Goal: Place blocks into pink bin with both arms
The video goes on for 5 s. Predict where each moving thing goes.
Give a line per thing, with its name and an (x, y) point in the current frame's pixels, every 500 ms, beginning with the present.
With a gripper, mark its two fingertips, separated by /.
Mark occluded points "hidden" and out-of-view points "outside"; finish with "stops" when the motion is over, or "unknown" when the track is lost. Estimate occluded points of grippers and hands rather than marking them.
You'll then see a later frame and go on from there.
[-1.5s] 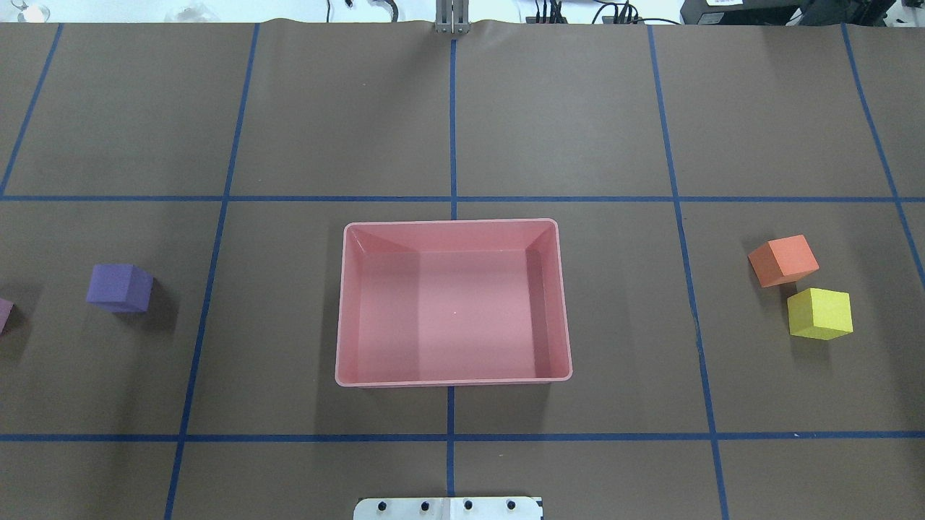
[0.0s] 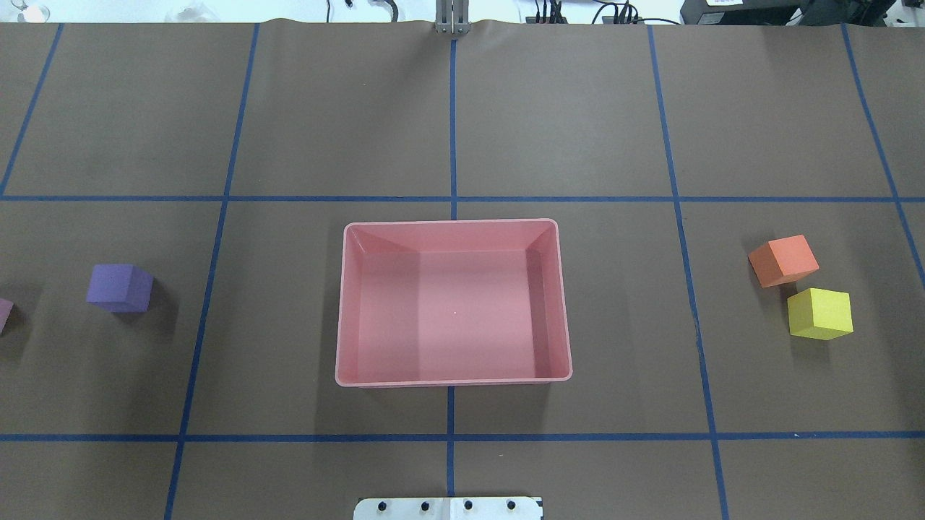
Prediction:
pink block: (1, 315) (1, 315) (1, 315) (3, 311) (8, 298) (12, 285) (152, 291) (313, 301) (457, 336) (467, 335) (467, 335)
robot's left gripper: outside outside outside outside outside outside/(11, 285) (61, 210)/(92, 208) (293, 243)/(327, 232) (434, 325)/(473, 316) (437, 336)/(497, 322) (437, 336)/(497, 322)
robot's right gripper: outside outside outside outside outside outside outside outside (921, 207)/outside (821, 226)/(875, 222) (784, 245)/(837, 239)

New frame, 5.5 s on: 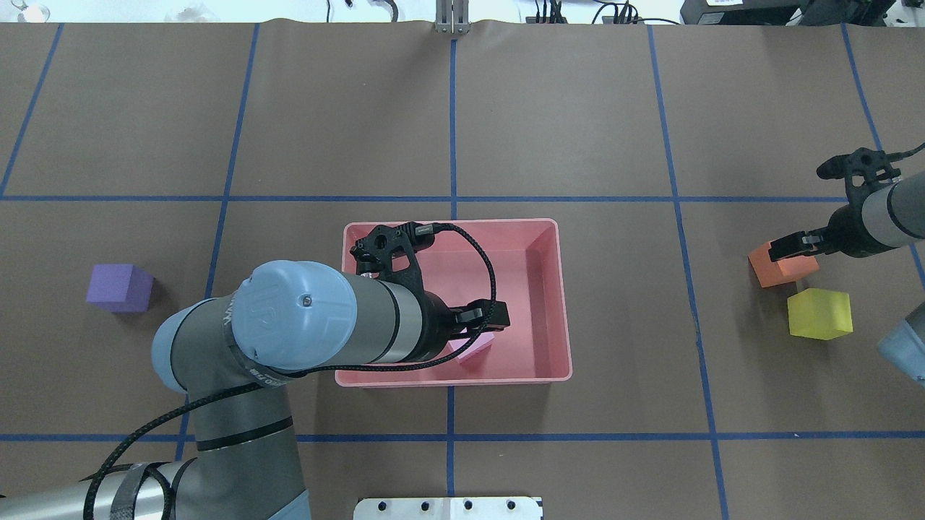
orange block: (783, 261) (783, 261) (764, 248) (735, 227) (684, 211) (586, 234) (516, 267) (482, 279) (465, 280) stops
robot's left gripper: (437, 336)/(497, 322) (437, 336)/(497, 322) (432, 331)/(492, 318) (320, 297)/(380, 296) (167, 254)/(222, 273) (99, 256)/(148, 281) (84, 265)/(131, 288) (62, 277)/(115, 287) (80, 272)/(130, 277) (98, 276)/(147, 283) (116, 281)/(156, 287)
robot's right gripper: (774, 255)/(824, 248) (761, 261)/(810, 253) (757, 262)/(795, 257) (723, 233)/(757, 235) (667, 191)/(704, 202) (571, 199)/(610, 218) (505, 252)/(545, 269) (497, 252)/(555, 275) (537, 228)/(598, 244) (575, 226)/(637, 234) (637, 212)/(699, 212)

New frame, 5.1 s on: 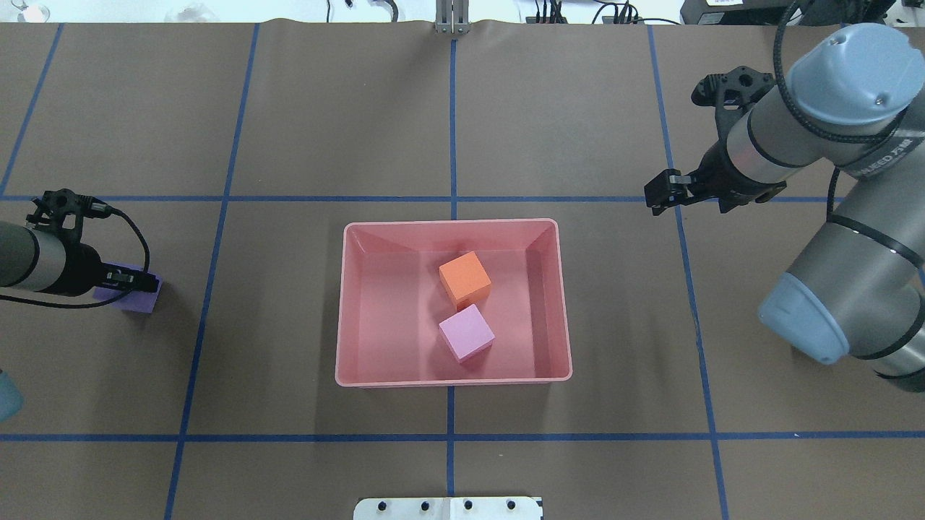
purple block: (127, 289) (162, 278) (268, 291) (380, 305) stops
yellow block: hidden (819, 313) (819, 313) (819, 313) (819, 313) (818, 313) (815, 313) (813, 313) (772, 292) (715, 260) (657, 229)
robot's left gripper: (123, 280)/(156, 286) (154, 267)/(190, 271) (301, 270)/(340, 267) (387, 292)/(434, 286) (384, 294)/(446, 285) (384, 296)/(446, 287) (383, 300)/(444, 292) (380, 301)/(441, 293) (371, 298)/(433, 291) (240, 277)/(300, 287) (113, 226)/(166, 251)
robot's right gripper: (658, 210)/(720, 207) (735, 223)/(793, 216) (785, 256)/(840, 247) (813, 273)/(871, 269) (811, 264)/(865, 271) (804, 282)/(859, 290) (805, 297)/(860, 304) (792, 308)/(841, 315) (781, 302)/(815, 307) (747, 241)/(782, 252) (642, 214)/(677, 231)

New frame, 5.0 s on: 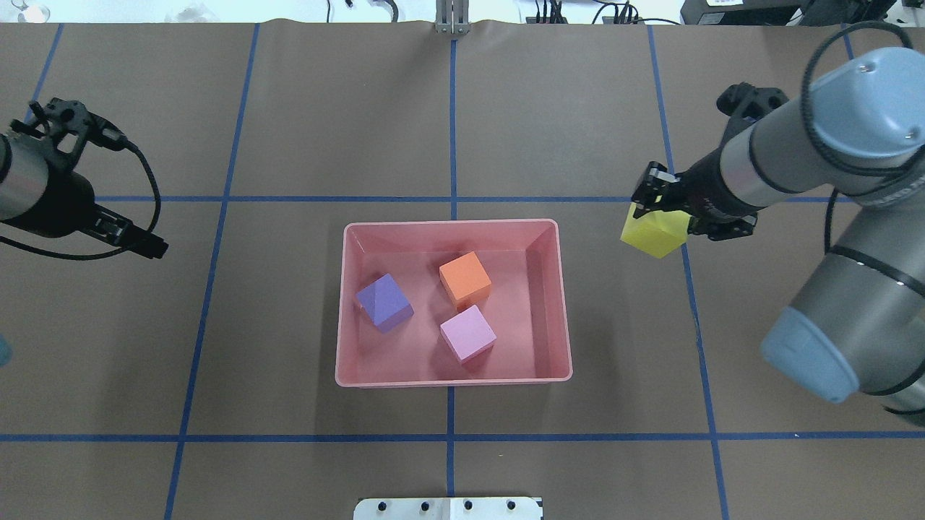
yellow block: (656, 228) (555, 274) (508, 294) (497, 299) stops
robot's left gripper: (112, 225)/(165, 251) (63, 204)/(112, 232) outside/(52, 225) outside outside outside outside stops
robot's right gripper: (640, 215)/(676, 231) (526, 252)/(564, 271) (519, 244)/(578, 271) (616, 189)/(682, 205) (790, 154)/(859, 152) outside outside outside outside stops

